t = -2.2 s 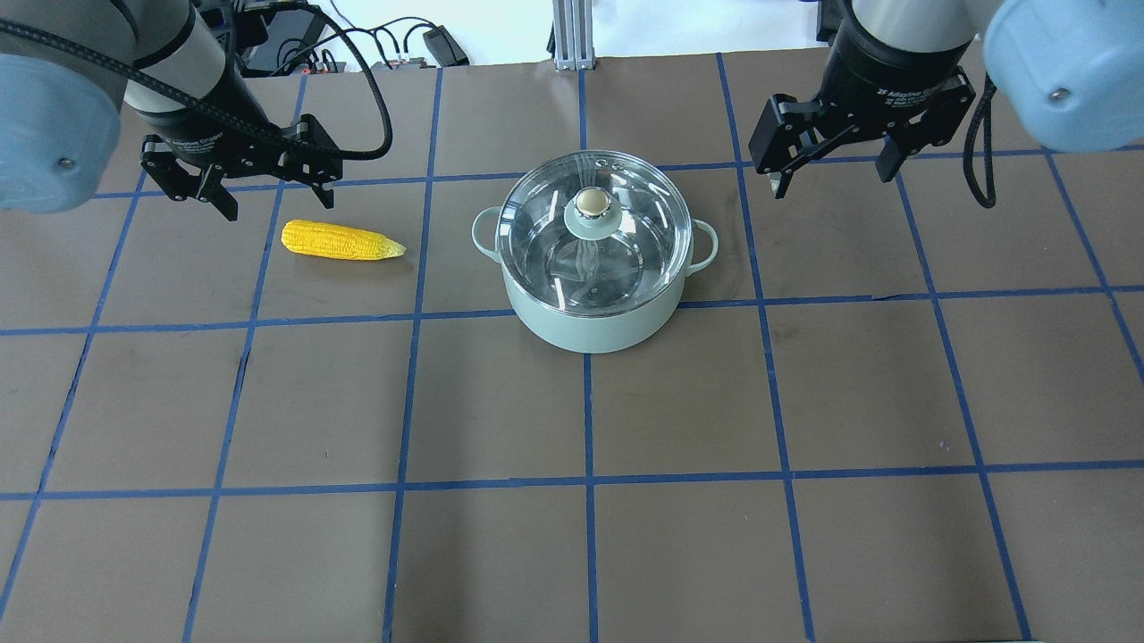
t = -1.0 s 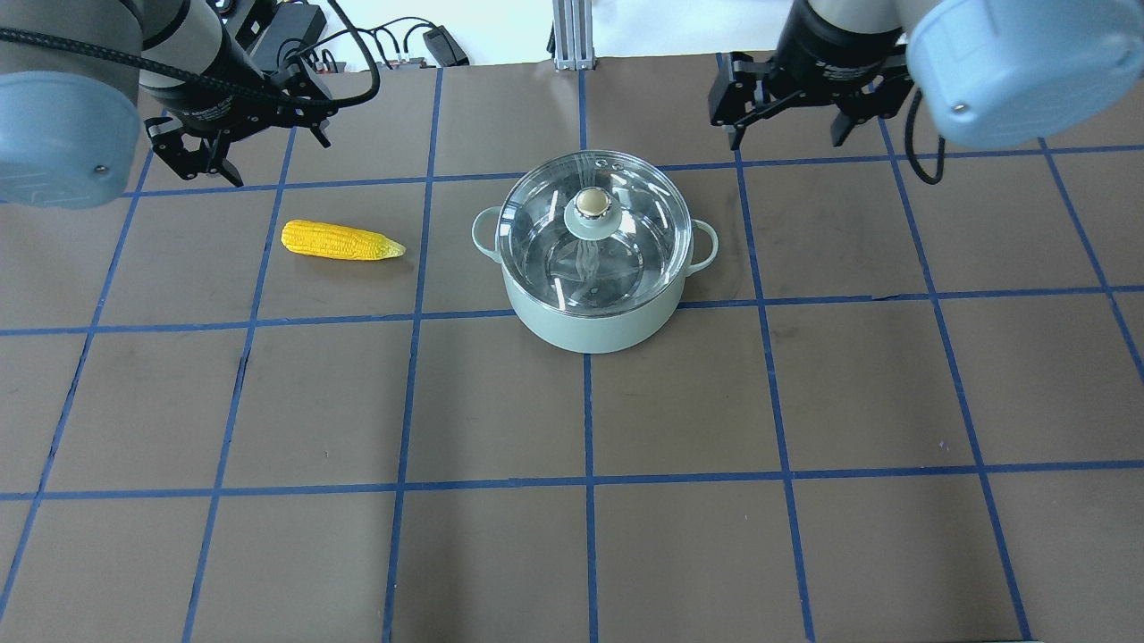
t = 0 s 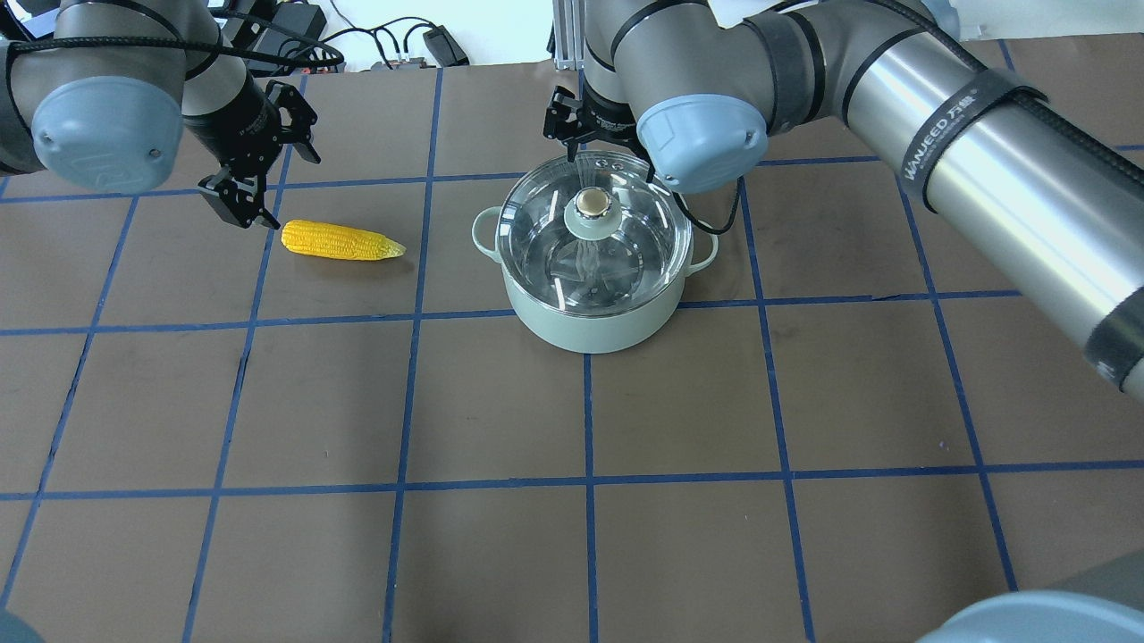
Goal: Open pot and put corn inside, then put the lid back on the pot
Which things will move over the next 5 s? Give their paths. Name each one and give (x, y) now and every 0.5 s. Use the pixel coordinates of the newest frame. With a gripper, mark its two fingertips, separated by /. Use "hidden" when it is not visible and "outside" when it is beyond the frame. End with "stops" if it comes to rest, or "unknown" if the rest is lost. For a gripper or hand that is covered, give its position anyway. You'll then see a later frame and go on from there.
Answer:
yellow corn cob: (341, 241) (341, 241) (341, 241) (341, 241) (341, 241) (341, 241) (337, 234) (339, 211) (376, 177) (472, 152) (563, 167)
glass pot lid with knob: (594, 230) (594, 230) (594, 230) (593, 231) (589, 234) (596, 231) (667, 213) (815, 188) (929, 176) (957, 179) (963, 182)
robot's left gripper: (274, 222)/(312, 162) (310, 237)/(336, 182) (322, 249)/(344, 198) (318, 259)/(338, 209) (323, 263)/(342, 215) (329, 261)/(345, 221) (335, 250)/(342, 231) (317, 230)/(324, 210) (365, 195)/(371, 172) (471, 169)/(478, 143) (571, 189)/(576, 163)
robot's right gripper: (578, 154)/(649, 174) (564, 173)/(632, 195) (566, 183)/(626, 204) (569, 192)/(610, 206) (573, 198)/(608, 210) (581, 195)/(617, 204) (644, 166)/(684, 173) (811, 142)/(855, 143) (907, 136)/(951, 133) (939, 142)/(982, 139) (942, 146)/(985, 142)

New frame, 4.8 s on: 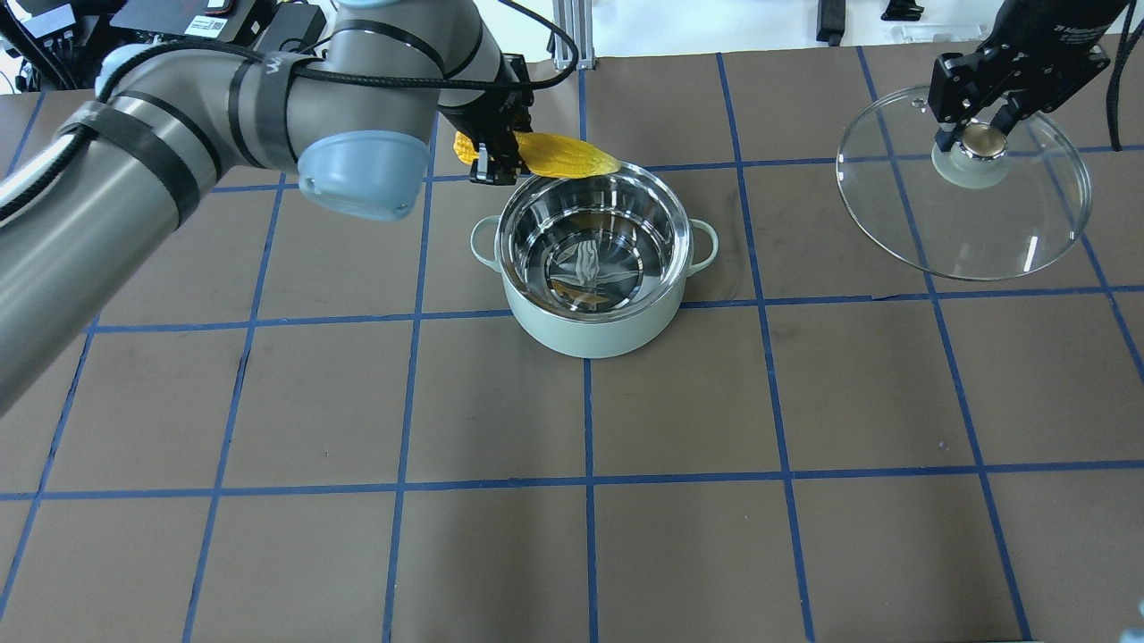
yellow corn cob: (534, 154) (597, 189) (603, 215) (600, 232) (590, 261) (581, 273) stops
glass pot lid with knob: (963, 182) (962, 182) (959, 182) (953, 179) (937, 171) (908, 167) (831, 173) (673, 190) (616, 205) (603, 217) (597, 222)
robot's left gripper: (543, 174)/(548, 148) (588, 212)/(594, 188) (589, 232)/(594, 209) (586, 245)/(593, 217) (581, 250)/(599, 189) (540, 206)/(585, 147) (358, 162)/(422, 121) (265, 149)/(344, 130) (245, 154)/(331, 139) (231, 163)/(322, 148) (286, 186)/(373, 171)
robot's right gripper: (942, 145)/(985, 142) (941, 146)/(985, 143) (937, 144)/(980, 141) (931, 141)/(974, 139) (917, 131)/(960, 129) (869, 129)/(912, 130) (767, 131)/(810, 136) (650, 149)/(689, 160) (592, 167)/(627, 182) (587, 183)/(620, 198) (587, 186)/(620, 201)

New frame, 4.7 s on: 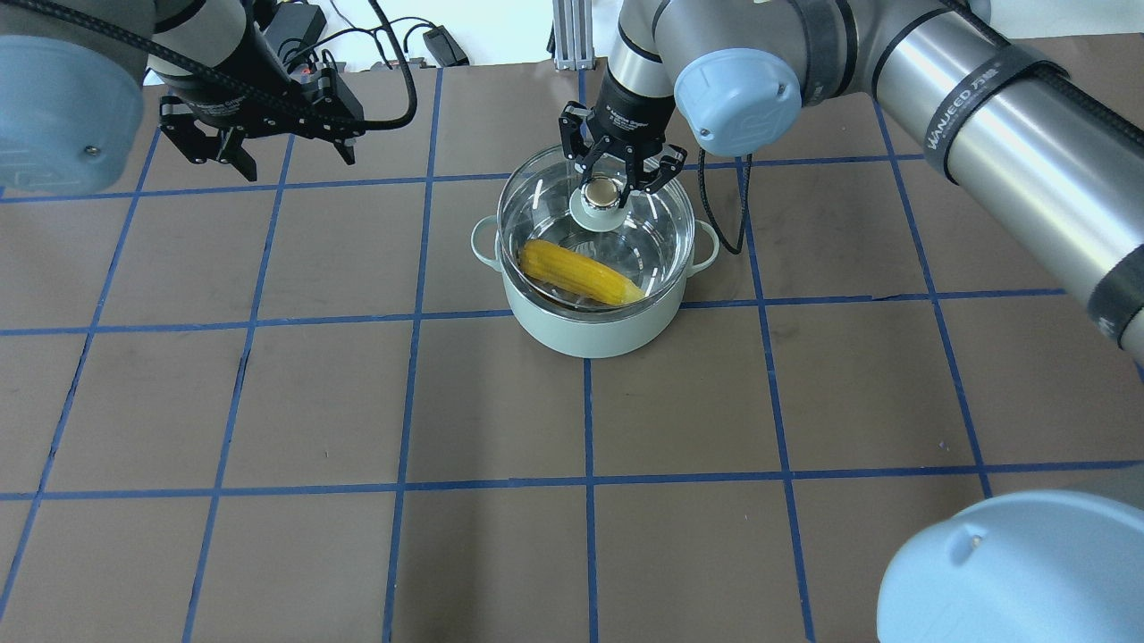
robot's left gripper: (254, 171)/(343, 156) (291, 189)/(378, 174) (291, 188)/(378, 179) (295, 196)/(381, 188) (299, 202)/(384, 194) (300, 204)/(385, 195) (300, 204)/(385, 196) (304, 216)/(388, 207) stops
robot's right gripper: (587, 185)/(620, 200) (587, 186)/(619, 201) (587, 189)/(620, 205) (587, 190)/(619, 206) (582, 192)/(614, 209) (584, 194)/(617, 210) (585, 194)/(618, 210) (577, 189)/(624, 212) (574, 168)/(641, 195) (673, 143)/(759, 154) (764, 151)/(863, 148)

